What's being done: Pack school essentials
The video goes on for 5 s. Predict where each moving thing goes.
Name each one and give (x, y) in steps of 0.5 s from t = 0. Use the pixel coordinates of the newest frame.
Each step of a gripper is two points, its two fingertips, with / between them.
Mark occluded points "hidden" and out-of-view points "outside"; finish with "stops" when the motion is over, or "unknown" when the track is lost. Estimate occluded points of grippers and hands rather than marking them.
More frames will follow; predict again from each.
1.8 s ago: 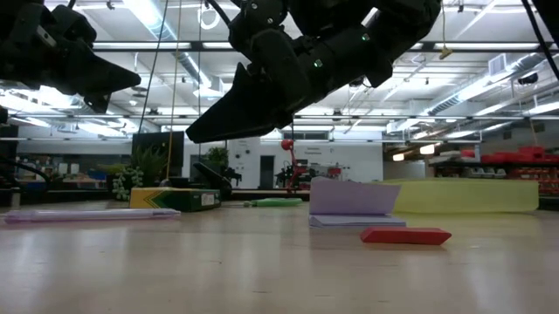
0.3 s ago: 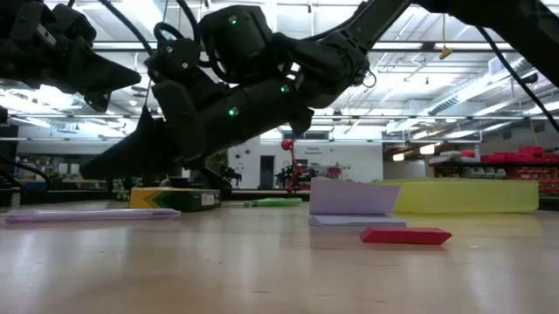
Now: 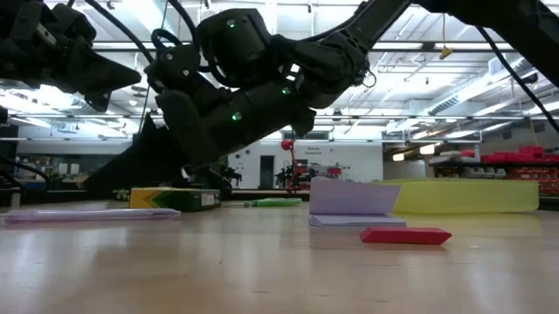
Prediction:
light purple pen: (93, 215) (93, 215) (93, 215) (96, 215) (100, 215) (109, 201) (145, 154) (223, 123) (330, 119) (391, 141) (415, 147)
robot's right gripper: (91, 179)/(102, 181) (117, 208)/(124, 206) (127, 218)/(130, 217) (129, 221)/(131, 220) (134, 215)/(135, 214) (140, 200)/(142, 199) (172, 145)/(172, 145) (261, 115)/(260, 116) (359, 116)/(356, 117) (411, 137)/(407, 137) (438, 137)/(434, 137)

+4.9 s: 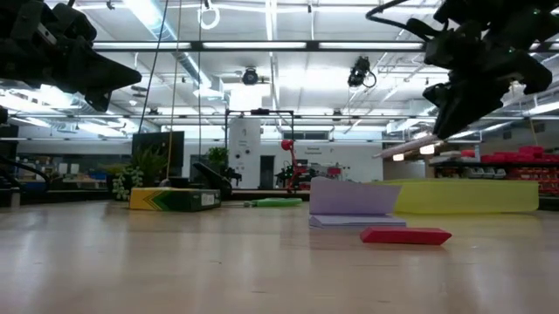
light purple pen: (414, 145) (418, 165) (418, 182) hidden hidden hidden hidden hidden hidden hidden hidden
robot's right gripper: (439, 138)/(435, 138) (440, 154)/(438, 154) (441, 178)/(437, 176) (438, 181)/(432, 177) (420, 173)/(413, 167) (348, 106)/(349, 108) (318, 119)/(321, 122) (290, 154)/(291, 156) (276, 178)/(274, 179) (273, 189)/(269, 189) (282, 197)/(279, 197)

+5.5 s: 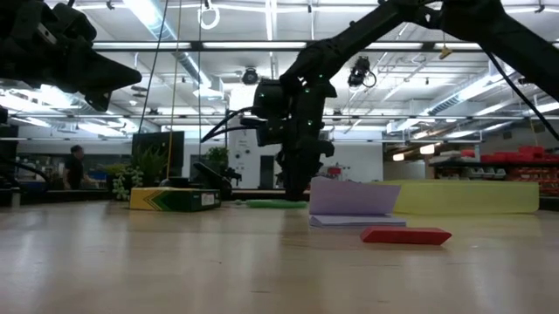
green-handled scissors: (267, 204) (264, 204) (266, 205) (266, 205) (278, 163) (313, 132) (384, 130) (440, 144) (478, 159) (480, 172) (476, 179)
robot's right gripper: (293, 202)/(287, 202) (281, 195)/(277, 195) (282, 210)/(279, 209) (284, 212)/(282, 211) (289, 171)/(287, 170) (316, 129)/(312, 130) (405, 133)/(397, 134) (467, 147)/(456, 147) (500, 152)/(487, 153) (500, 174)/(486, 173) (491, 177)/(477, 177)

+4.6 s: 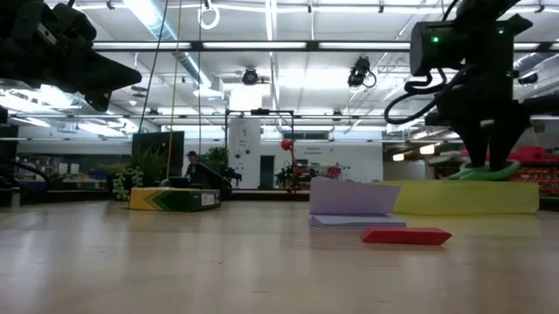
green-handled scissors: (479, 174) (477, 183) (482, 195) hidden hidden hidden hidden hidden hidden hidden hidden
robot's right gripper: (494, 174)/(481, 173) (496, 182)/(482, 181) (503, 192)/(483, 190) (441, 168)/(426, 165) (383, 152)/(370, 149) (330, 156)/(314, 153) (293, 113)/(276, 119) (305, 138)/(298, 143) (336, 176)/(335, 172) (369, 224)/(366, 213) (386, 241)/(381, 231)

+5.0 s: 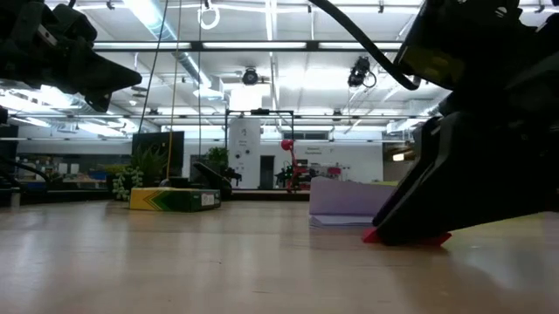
red eraser: (405, 235) (411, 219) (426, 130) (427, 144) (428, 171) hidden hidden hidden hidden hidden hidden
robot's right gripper: (386, 241)/(381, 231) (393, 231)/(389, 228) (407, 127)/(404, 128) (416, 153)/(417, 151) (409, 179)/(414, 177) (404, 187)/(414, 185) (377, 161)/(386, 159) (329, 153)/(337, 154) (260, 169)/(275, 168) (188, 161)/(214, 160) (166, 179)/(197, 179)

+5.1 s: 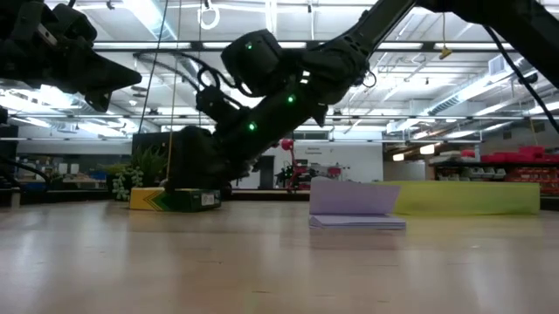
yellow and green crayon box: (175, 199) (175, 199) (175, 199) (178, 195) (187, 186) (205, 178) (237, 158) (269, 138) (309, 122) (384, 121) (405, 127)
robot's right gripper: (166, 186)/(198, 185) (172, 194)/(202, 190) (183, 207)/(210, 202) (185, 207)/(209, 201) (195, 182)/(216, 176) (204, 175)/(225, 171) (205, 183)/(225, 178) (239, 150)/(256, 155) (319, 110)/(327, 123) (393, 114)/(394, 128) (418, 123)/(418, 136)

